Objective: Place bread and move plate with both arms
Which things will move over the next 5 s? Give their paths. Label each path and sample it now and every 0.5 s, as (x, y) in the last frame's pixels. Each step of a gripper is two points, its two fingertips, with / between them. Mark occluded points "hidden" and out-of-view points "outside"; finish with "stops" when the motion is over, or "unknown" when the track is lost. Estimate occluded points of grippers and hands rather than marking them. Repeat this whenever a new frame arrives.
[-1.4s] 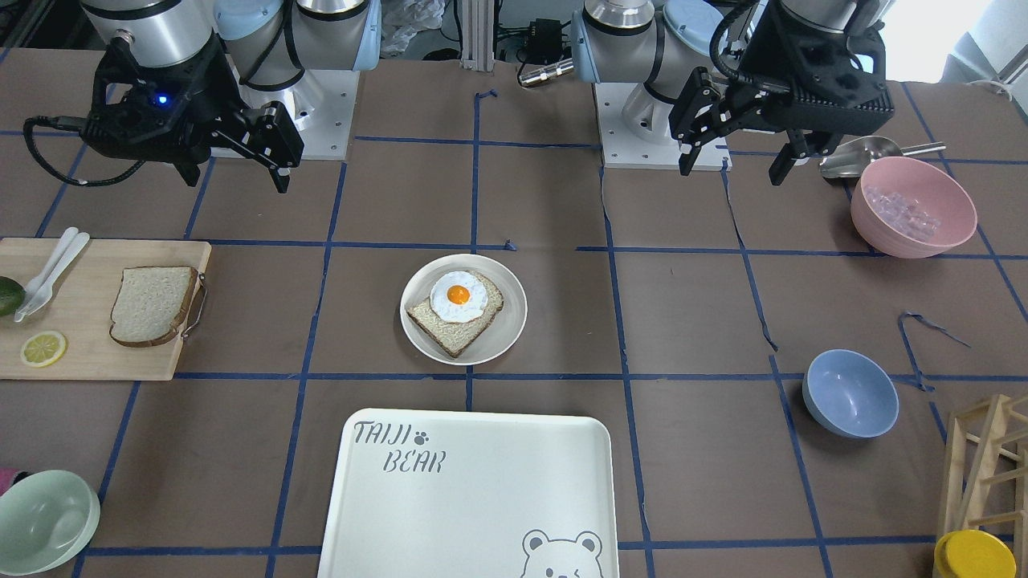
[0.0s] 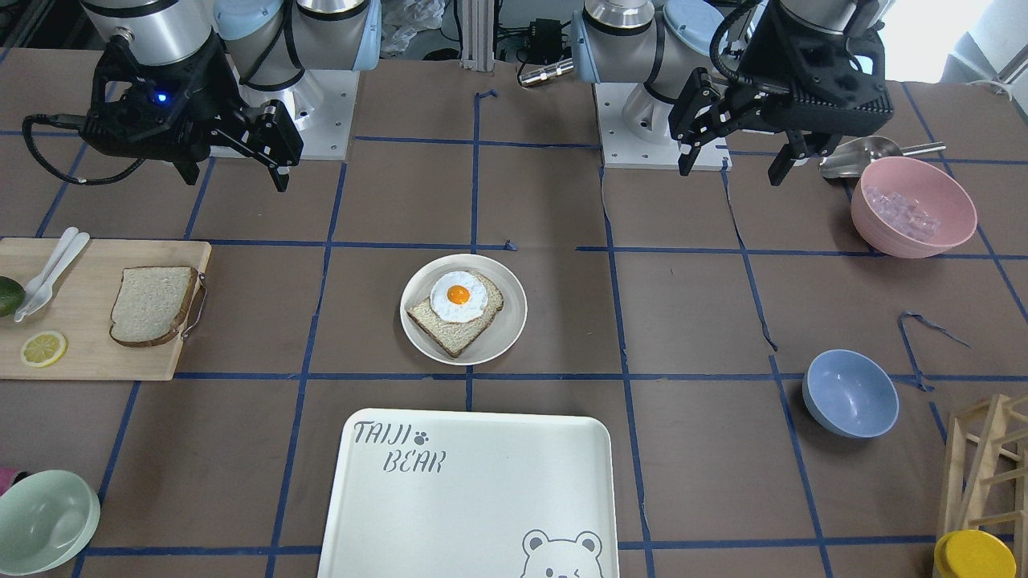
robot's right gripper: (282, 186)/(199, 180) (281, 187)/(199, 180) (281, 186)/(199, 180) (281, 188)/(199, 181) (244, 208)/(165, 196) (184, 241)/(110, 222) (169, 276)/(106, 254) (181, 308)/(150, 297) (181, 318)/(153, 306) (184, 324)/(156, 312) (188, 327)/(160, 315)

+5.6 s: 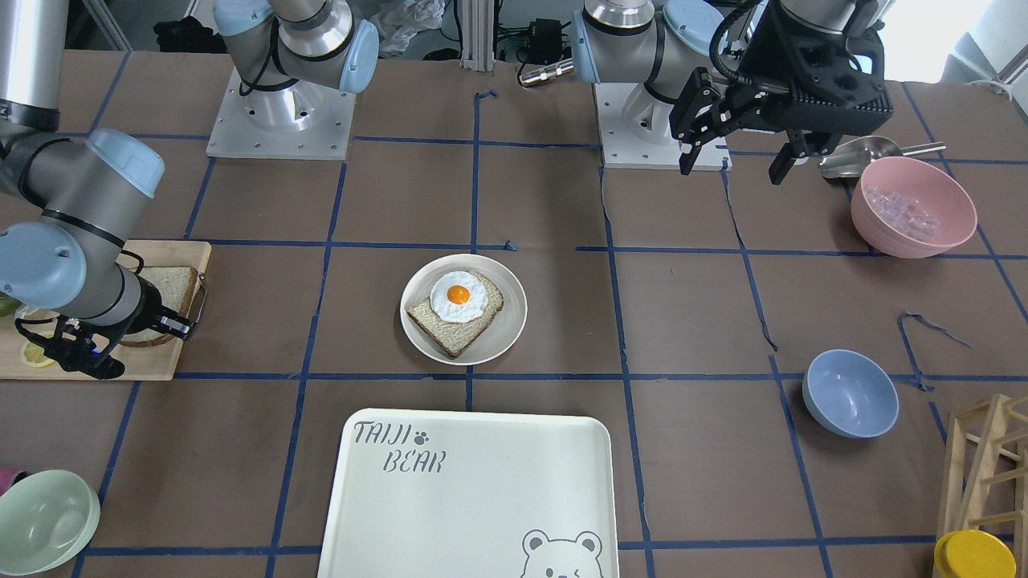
plain bread slice: (154, 305) (154, 305) (159, 303) (154, 302) (188, 295) (294, 276) (399, 257) (434, 264) (455, 276) (469, 286) (469, 294)
robot's right gripper: (187, 330)/(159, 318) (186, 334)/(164, 323) (177, 331)/(174, 329) (158, 330)/(153, 328) (167, 307)/(164, 305) (285, 290)/(282, 288) (404, 266)/(402, 264) (439, 275)/(436, 272) (456, 283)/(454, 280) (459, 291)/(458, 289) (458, 300)/(454, 294)

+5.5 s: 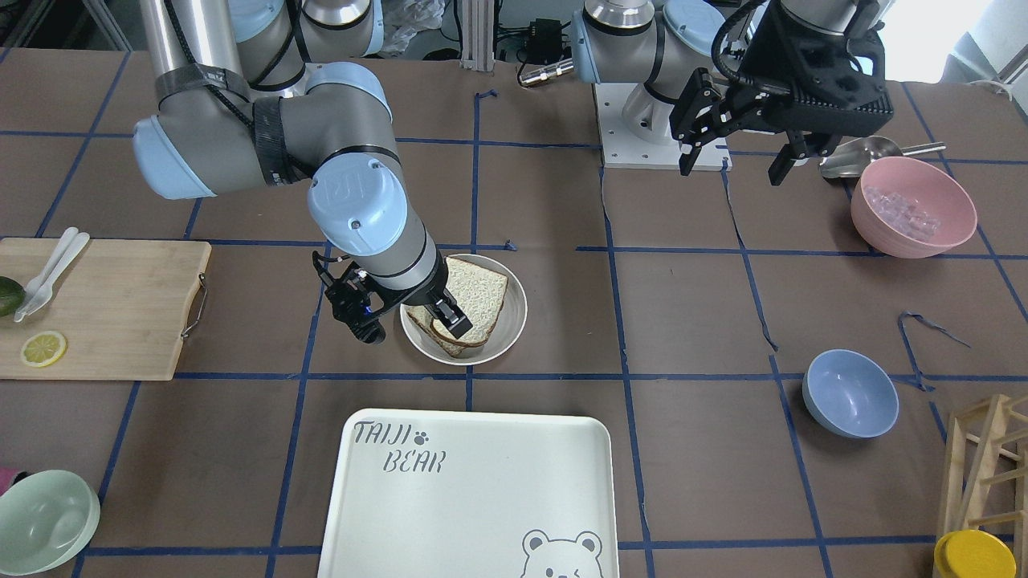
plain bread slice: (469, 300) (469, 300) (469, 300) (469, 300) (469, 300) (469, 300) (471, 302) (477, 305) (482, 309) (481, 317) (488, 325)
round white plate: (463, 310) (463, 310) (463, 310) (463, 310) (463, 310) (463, 310) (464, 310) (468, 312) (471, 314) (473, 324) (481, 331)
bread slice with egg topping: (456, 313) (456, 313) (456, 313) (456, 313) (456, 313) (456, 313) (458, 314) (462, 317) (466, 321) (468, 330) (474, 338)
robot's left gripper: (767, 179)/(686, 171) (768, 179)/(686, 171) (766, 187)/(685, 179) (716, 232)/(645, 232) (620, 282)/(562, 291) (563, 289)/(511, 298) (554, 303)/(506, 308) (544, 310)/(513, 313) (532, 313)/(524, 314) (534, 319)/(529, 319) (541, 327)/(539, 327)
robot's right gripper: (457, 322)/(427, 286) (405, 323)/(360, 287) (344, 273)/(276, 252) (286, 233)/(209, 222) (277, 215)/(198, 206) (282, 206)/(203, 199) (289, 203)/(209, 199) (284, 209)/(204, 205) (281, 214)/(200, 209) stops

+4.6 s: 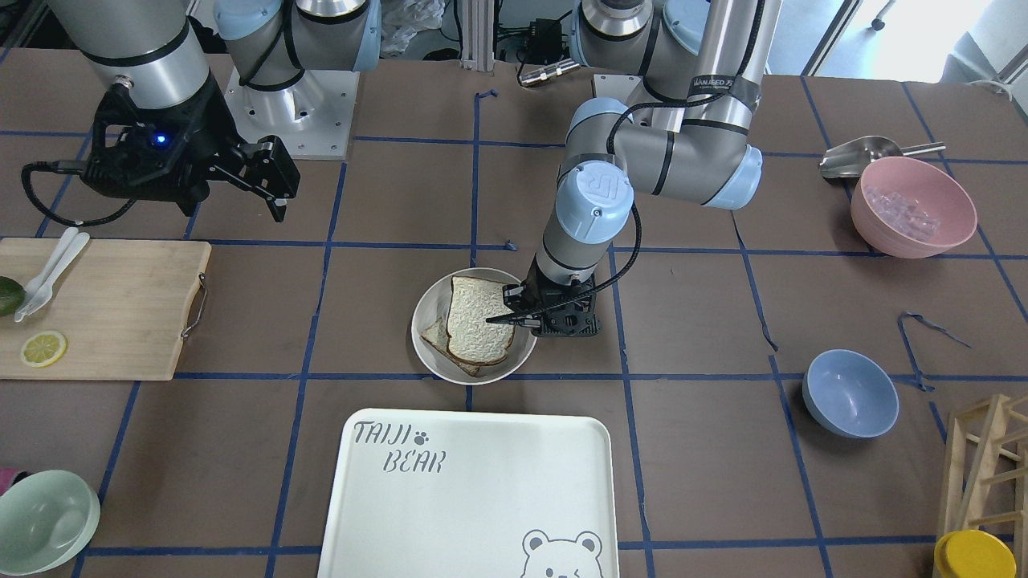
plain bread slice: (480, 320) (491, 327) (498, 356) (500, 429) (500, 481) (496, 491) (492, 502) stops
round white plate: (474, 326) (483, 333) (489, 360) (487, 431) (484, 480) (483, 490) (481, 499) stops
bread slice with egg topping: (469, 332) (476, 340) (480, 368) (477, 439) (475, 488) (474, 499) (472, 509) stops
robot's left gripper: (536, 321)/(532, 321) (544, 330)/(542, 330) (552, 353)/(549, 352) (554, 423)/(552, 422) (557, 493)/(554, 493) (554, 502)/(551, 502) (573, 485)/(538, 482) (592, 387)/(546, 380) (621, 273)/(556, 259) (663, 198)/(594, 189) (711, 192)/(633, 187)
robot's right gripper: (279, 216)/(198, 211) (279, 216)/(198, 211) (279, 216)/(198, 211) (279, 217)/(198, 212) (280, 216)/(199, 211) (280, 216)/(199, 211) (278, 215)/(197, 210) (279, 204)/(197, 200) (281, 194)/(200, 191) stops

